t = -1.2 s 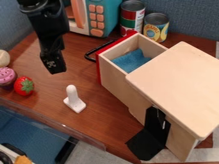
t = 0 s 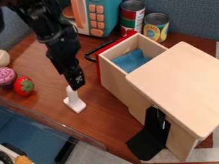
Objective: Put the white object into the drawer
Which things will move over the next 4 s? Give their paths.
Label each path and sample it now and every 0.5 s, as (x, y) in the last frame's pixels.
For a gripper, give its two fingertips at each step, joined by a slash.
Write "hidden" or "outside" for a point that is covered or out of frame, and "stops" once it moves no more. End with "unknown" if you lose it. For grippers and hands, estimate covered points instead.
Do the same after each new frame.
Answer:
white peg with flat base: (74, 100) (74, 100) (74, 100) (90, 79) (106, 59) (122, 38) (149, 46) (143, 45) (136, 44)
black robot gripper: (79, 88)/(65, 73) (79, 95)/(65, 79) (75, 97)/(67, 86) (91, 74)/(83, 64) (106, 51)/(100, 42) (121, 28)/(116, 21) (152, 39)/(143, 32) (146, 37)/(138, 29) (138, 36)/(131, 28)

